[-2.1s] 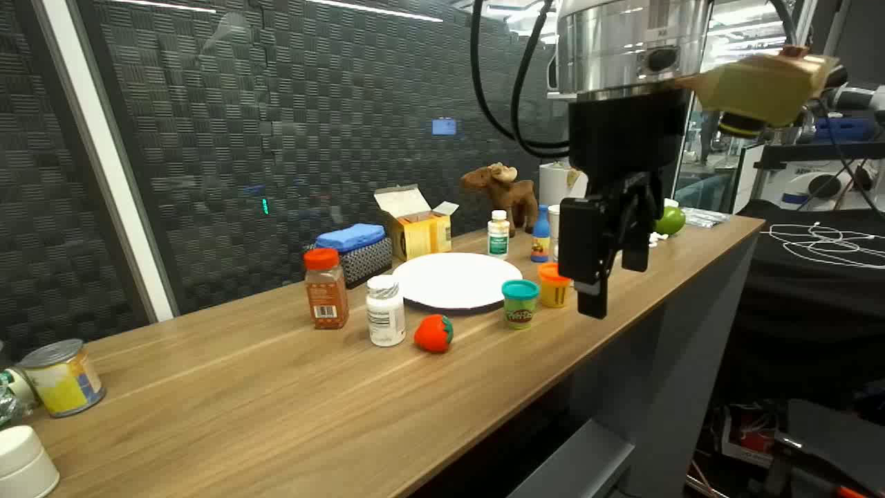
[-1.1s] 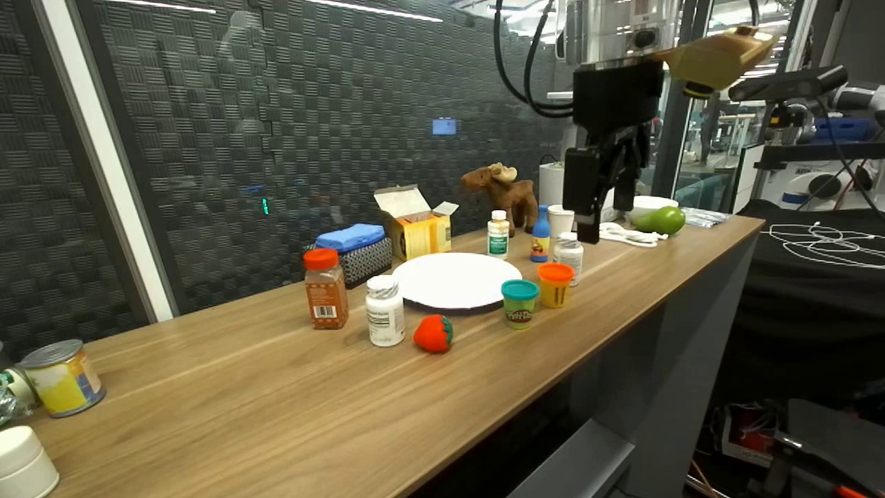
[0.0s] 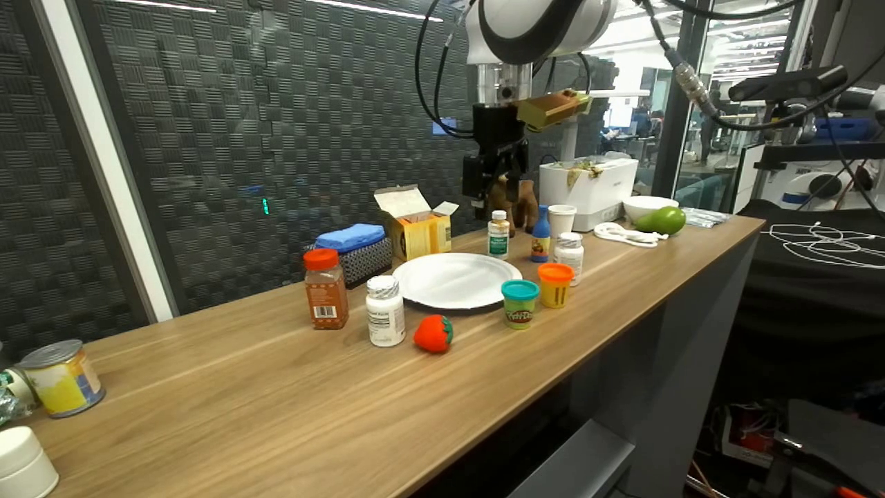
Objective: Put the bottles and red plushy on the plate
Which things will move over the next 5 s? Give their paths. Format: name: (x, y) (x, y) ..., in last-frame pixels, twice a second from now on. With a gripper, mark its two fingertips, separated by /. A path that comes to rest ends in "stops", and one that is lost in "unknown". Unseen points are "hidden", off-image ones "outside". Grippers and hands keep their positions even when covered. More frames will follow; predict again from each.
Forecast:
small white bottle with green label: (498, 235) (498, 235) (498, 235) (498, 235) (494, 236) (480, 231) (456, 218) (434, 228) (414, 246) (402, 256) (398, 250)
white paper plate: (456, 279) (456, 279) (456, 279) (456, 279) (456, 280) (451, 284) (445, 286) (445, 286) (445, 277) (442, 266) (440, 273)
gripper: (511, 202)/(484, 220) (519, 196)/(490, 212) (518, 206)/(489, 219) (515, 212)/(493, 221) (505, 219)/(496, 223) (489, 218)/(480, 223) (461, 190)/(451, 197) (442, 200)/(431, 207) (420, 220)/(409, 226) (412, 233)/(402, 239) (407, 229)/(397, 236)

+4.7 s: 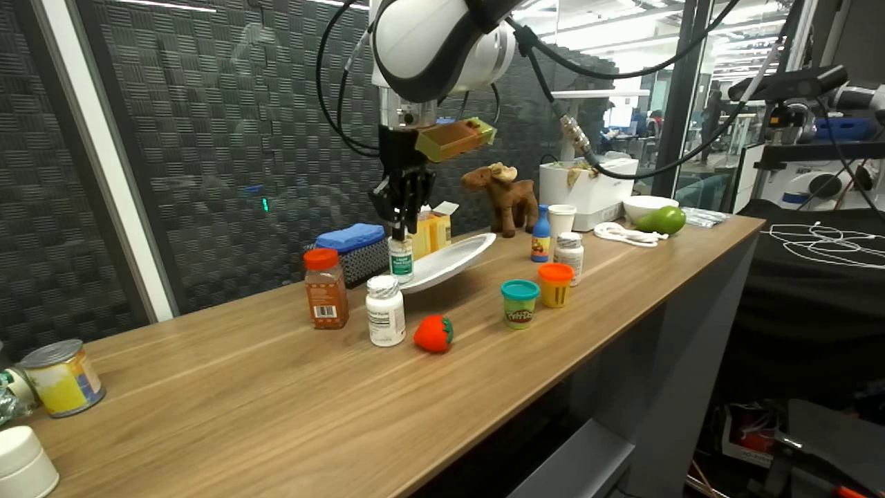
white paper plate: (441, 264) (439, 281) stops
blue toy bottle: (541, 237) (541, 237) (541, 237) (541, 237) (541, 237) (541, 237) (541, 237) (541, 237) (537, 232) (531, 223) (501, 211)
gripper: (410, 233)/(400, 239) (405, 224)/(394, 230) (416, 229)/(405, 236) (430, 231)/(409, 244) (465, 190)/(431, 205) (537, 193)/(502, 207) (563, 192)/(528, 205) (563, 203)/(531, 215) (548, 211)/(534, 217) (541, 210)/(533, 213) (500, 180)/(493, 184)

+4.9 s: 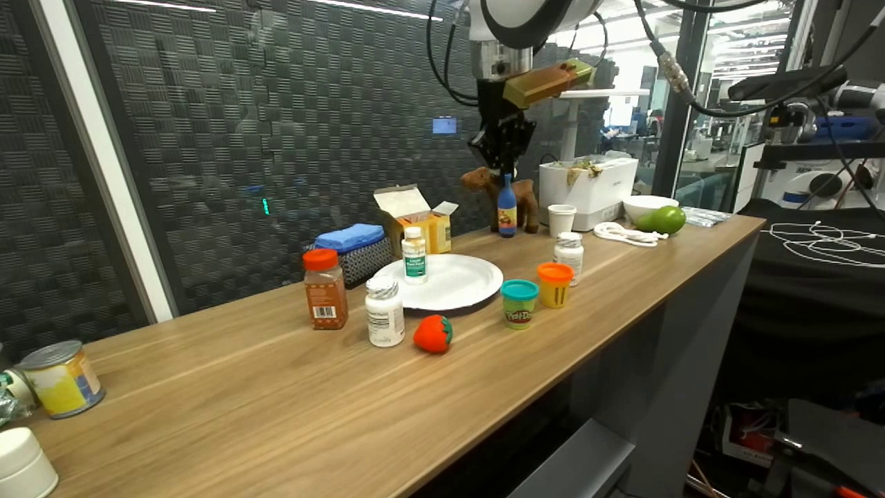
blue toy bottle: (507, 209) (464, 223) (452, 241) (443, 245) (440, 246) stops
gripper: (508, 182)/(501, 186) (465, 195)/(457, 199) (452, 214)/(445, 218) (443, 220)/(437, 223) (439, 221)/(433, 225) (438, 223)/(432, 227) (446, 216)/(425, 228) (448, 193)/(416, 209) (467, 161)/(427, 177) (535, 190)/(486, 205) (592, 205)/(543, 215)

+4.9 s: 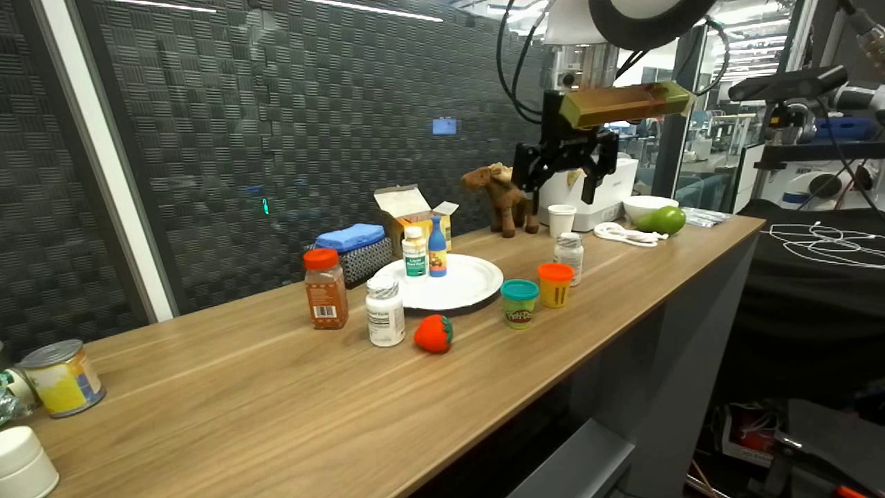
white pill bottle with grey cap: (568, 259) (568, 259) (568, 259) (566, 259) (558, 251) (536, 226) (477, 217) (463, 241) (462, 250) (465, 258) (467, 257)
gripper: (583, 202)/(533, 213) (603, 215)/(557, 222) (602, 233)/(559, 242) (589, 235)/(552, 247) (570, 241)/(552, 249) (544, 198)/(526, 208) (487, 197)/(470, 205) (472, 224)/(457, 232) (468, 233)/(455, 242) (473, 242)/(460, 251) (476, 239)/(459, 250)

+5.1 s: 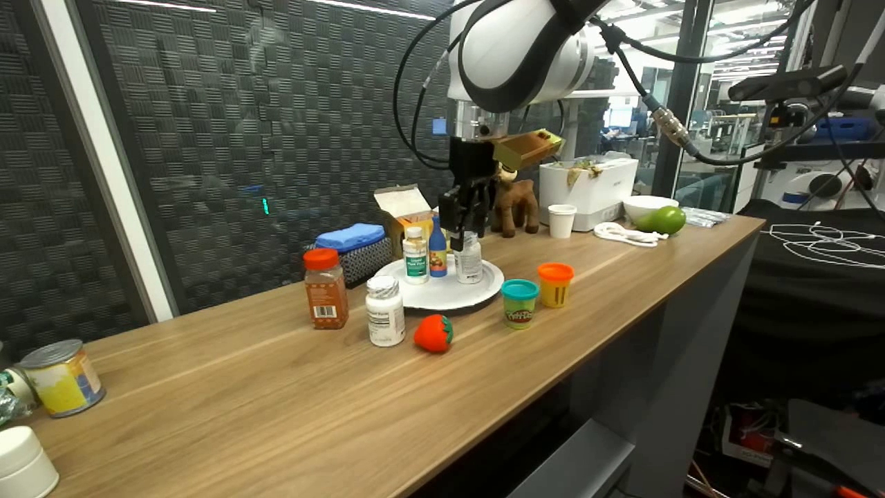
Play-Doh tub with orange lid: (555, 285) (555, 285) (555, 285) (555, 285) (555, 285) (555, 285) (555, 285) (557, 286) (548, 257) (522, 253) (490, 260)
gripper: (476, 238)/(458, 250) (472, 202)/(440, 220) (519, 205)/(477, 226) (576, 228)/(532, 244) (594, 237)/(553, 249) (593, 259)/(552, 273) (580, 266)/(539, 280) (563, 277)/(540, 286) (560, 253)/(537, 265) (508, 218)/(487, 231) (470, 231)/(450, 245)

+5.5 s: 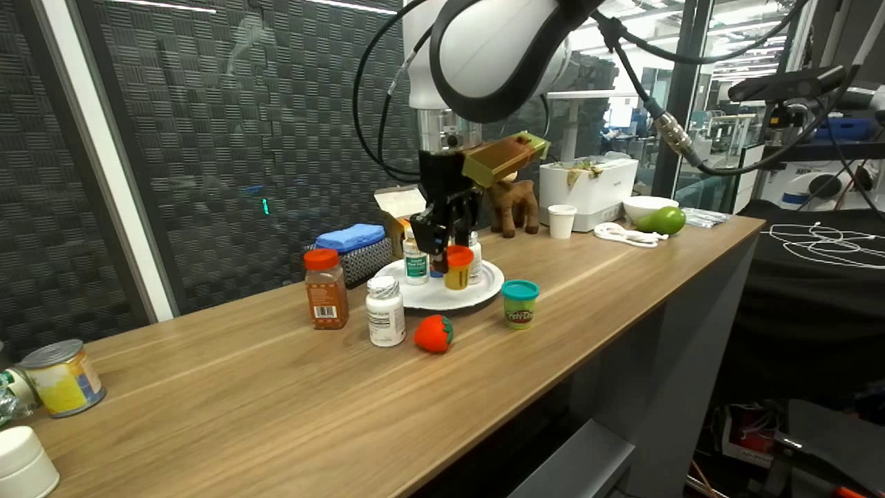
Play-Doh tub with teal lid: (520, 303) (520, 303) (520, 303) (520, 303) (520, 303) (520, 303) (520, 303) (520, 303) (518, 302) (505, 287) (485, 263)
gripper: (460, 256)/(442, 271) (464, 262)/(447, 277) (468, 266)/(452, 282) (473, 262)/(451, 284) (475, 234)/(445, 263) (520, 242)/(480, 274) (545, 249)/(507, 279) (547, 274)/(510, 302) (539, 291)/(509, 313) (525, 279)/(505, 295) (479, 237)/(458, 251)

